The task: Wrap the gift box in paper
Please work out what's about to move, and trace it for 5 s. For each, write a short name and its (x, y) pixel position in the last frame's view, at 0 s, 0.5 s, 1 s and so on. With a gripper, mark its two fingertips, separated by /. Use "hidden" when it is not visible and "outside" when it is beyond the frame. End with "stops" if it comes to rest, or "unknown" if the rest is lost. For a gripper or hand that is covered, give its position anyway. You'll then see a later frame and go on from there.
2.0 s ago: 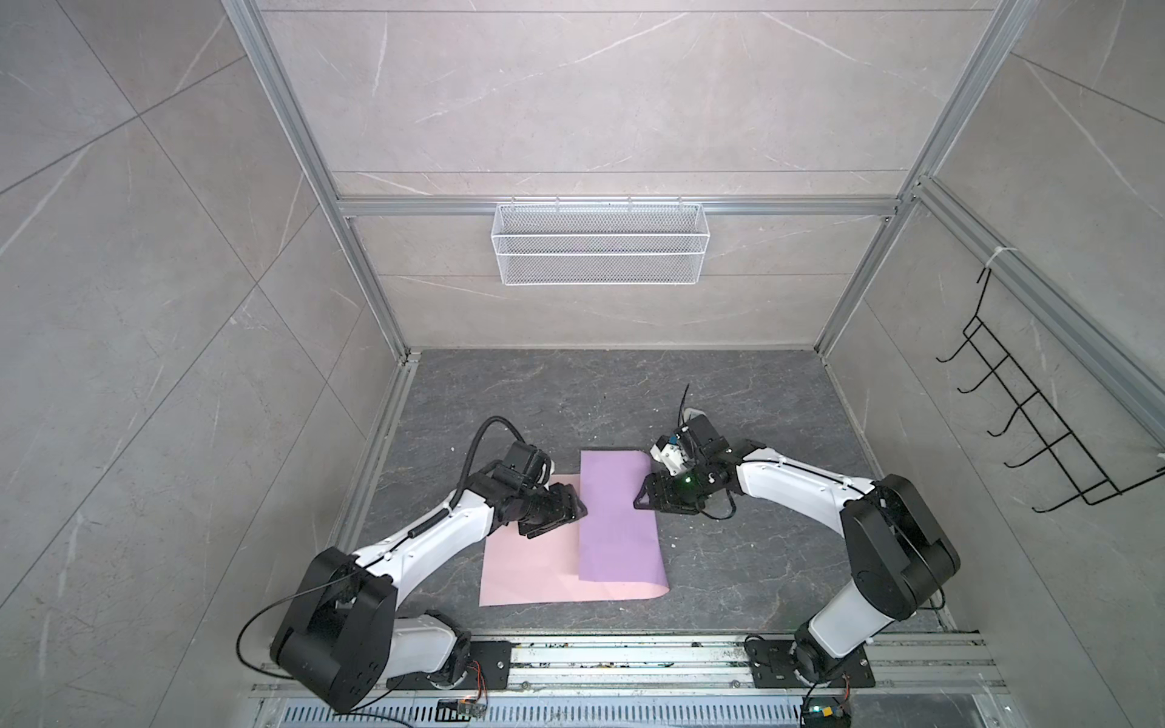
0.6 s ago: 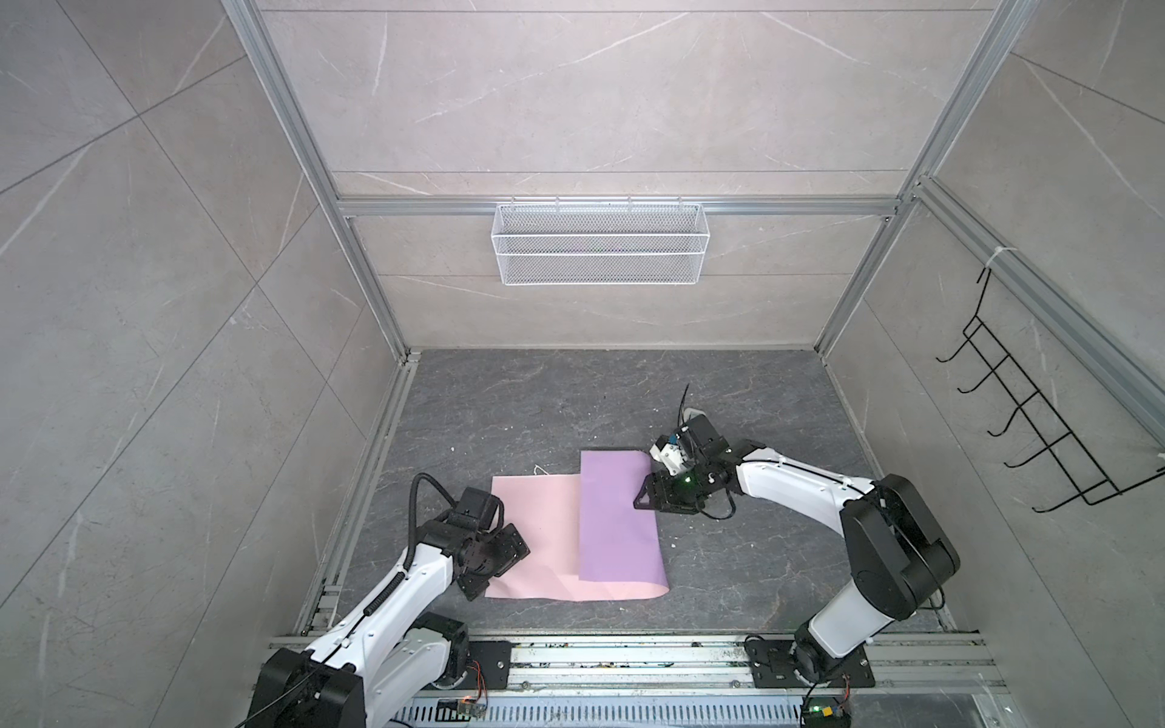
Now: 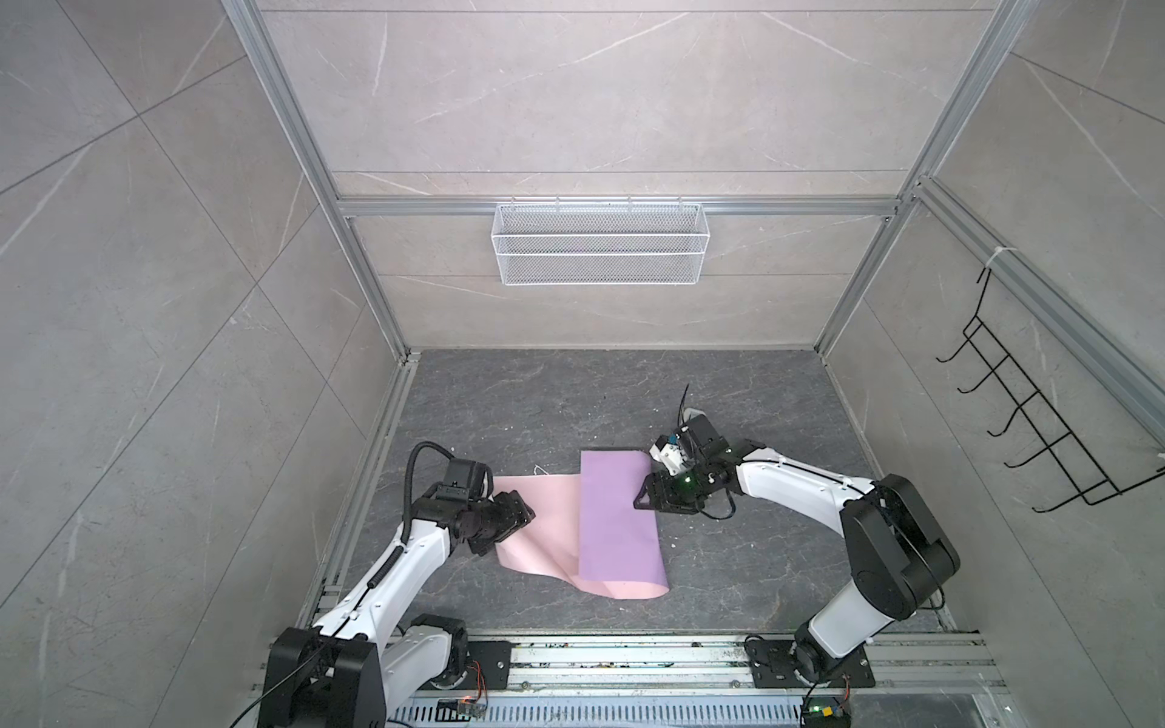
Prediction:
purple and pink wrapping paper: (584, 526) (581, 529) (581, 530) (581, 529) (582, 528) (582, 528) (583, 528) (585, 528) (598, 526) (608, 528) (610, 528)
left gripper: (533, 515)/(521, 495) (532, 507)/(515, 486) (529, 500)/(509, 481) (526, 498)/(507, 480) (523, 500)/(505, 481) (520, 503)/(505, 483) (518, 506)/(510, 499) (529, 502)/(523, 496) (565, 496)/(565, 488) (594, 503)/(596, 495) (607, 506)/(608, 499)

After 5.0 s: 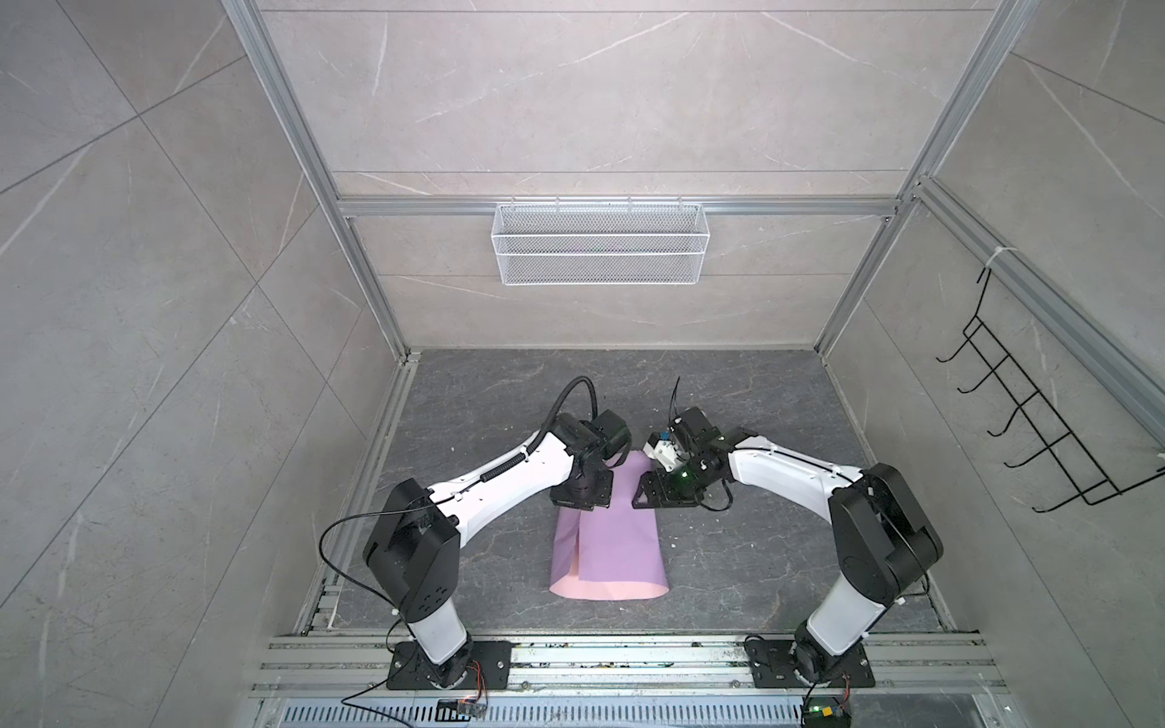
left gripper: (606, 506)/(608, 499) (612, 508)/(613, 500) (617, 508)/(619, 500) (621, 506)/(623, 499) (626, 504)/(628, 497) (630, 502)/(632, 495) (630, 502)/(631, 495) (628, 502)/(630, 495) (628, 502)/(630, 495) (636, 495)/(638, 488) (639, 498)/(640, 490)

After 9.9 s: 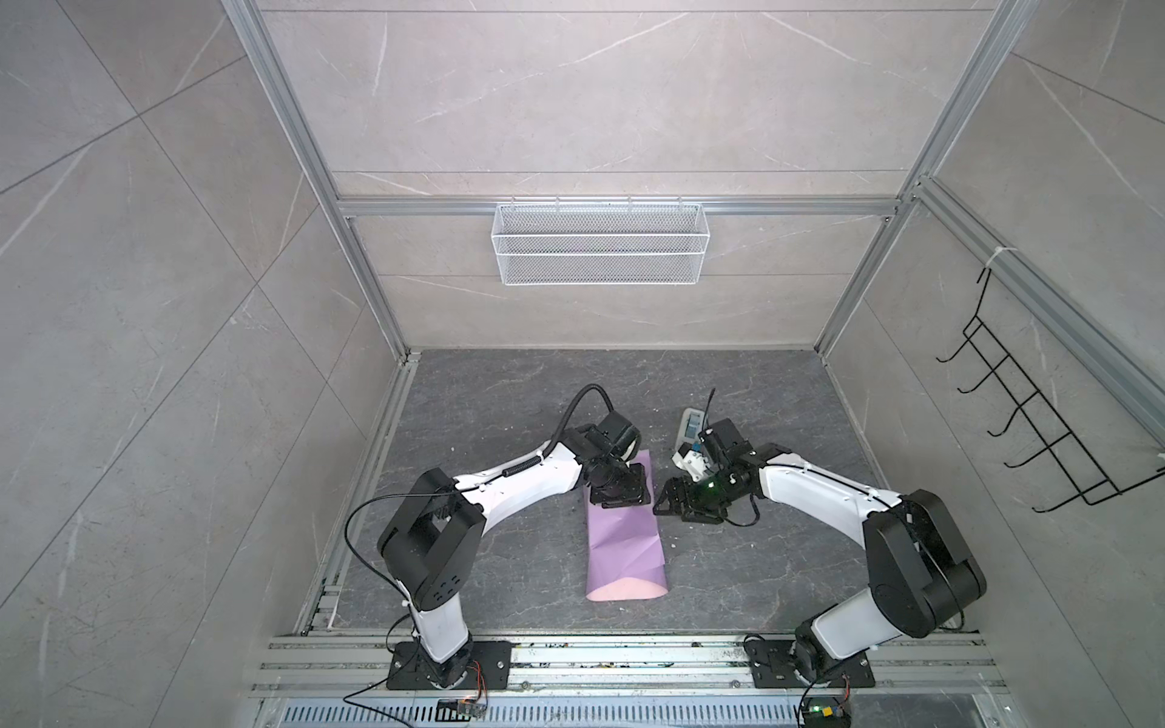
left gripper: (648, 500)/(644, 471) (655, 499)/(650, 471) (654, 499)/(650, 471) (653, 499)/(650, 471) (648, 500)/(644, 472) (634, 503)/(631, 475) (621, 506)/(617, 478) stops

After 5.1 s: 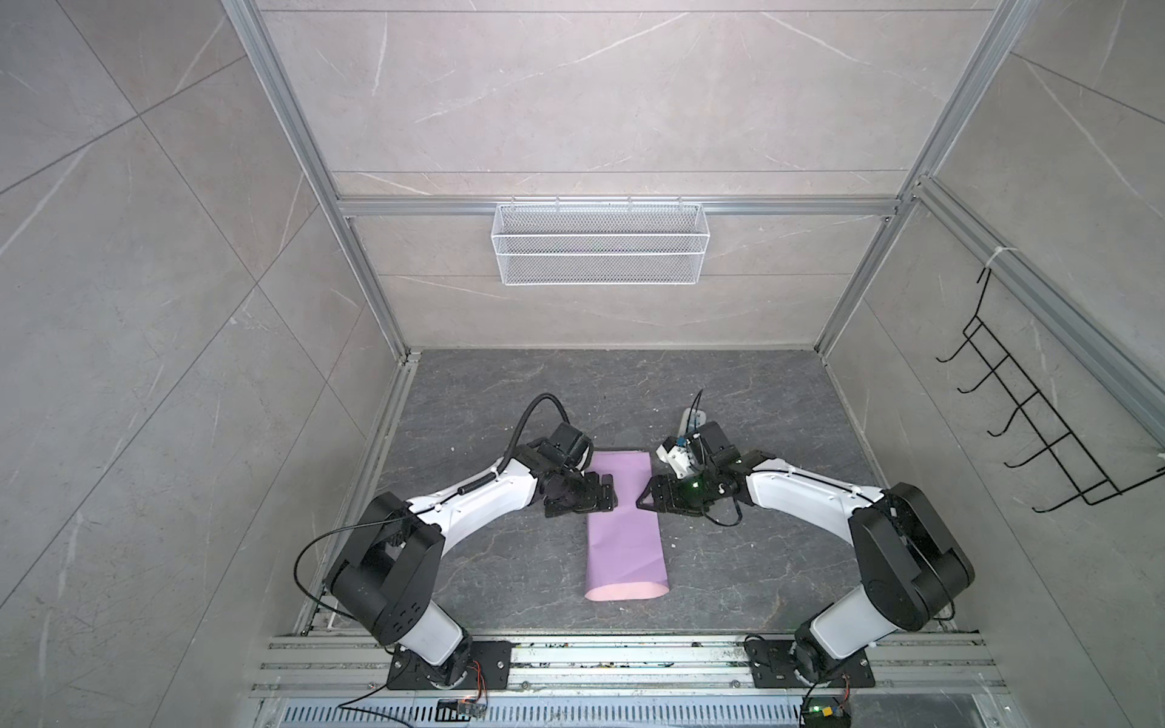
right gripper: (637, 504)/(648, 482) (638, 503)/(649, 481) (644, 496)/(655, 474) (666, 462)/(678, 444) (684, 432)/(697, 418) (679, 433)/(692, 420) (681, 435)/(692, 422) stops

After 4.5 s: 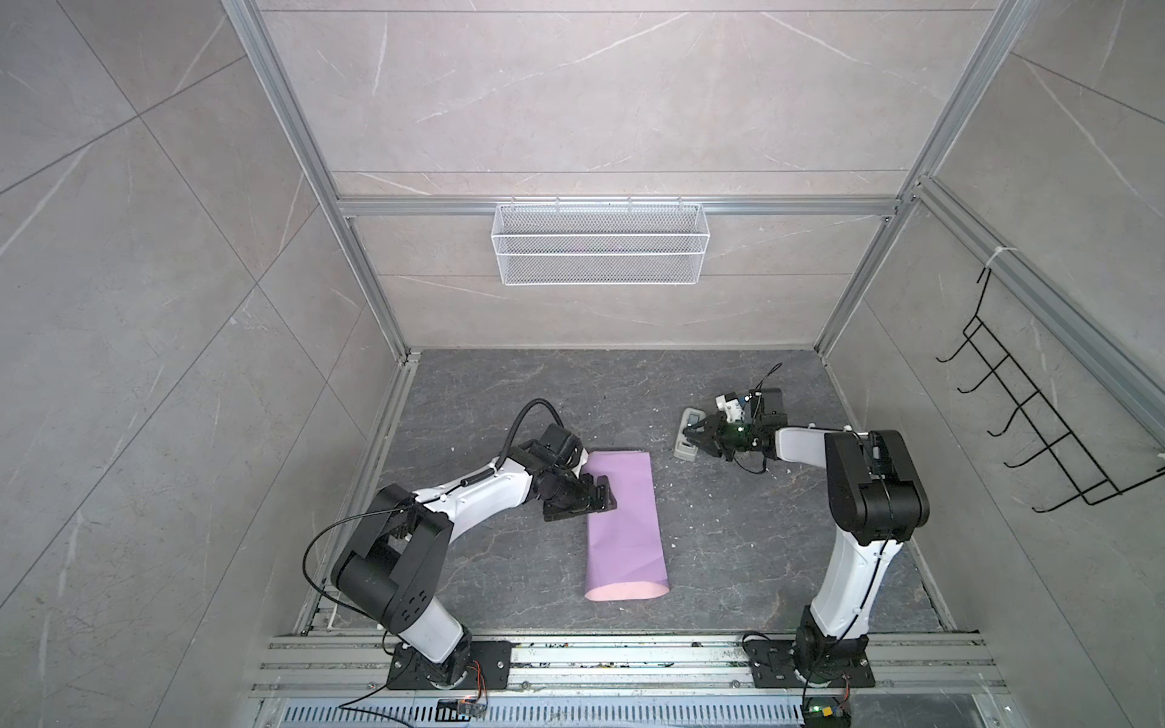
clear tape strip: hidden hidden hidden hidden hidden hidden (687, 435) (683, 447) (681, 454) stops
right gripper: (683, 433)/(688, 428) (683, 434)/(688, 429) (684, 435)/(688, 431) (684, 435)/(688, 431) (686, 437)/(688, 433) (686, 437)/(688, 433) (685, 433)/(687, 429) (681, 446)/(683, 442) (679, 454)/(681, 450) stops

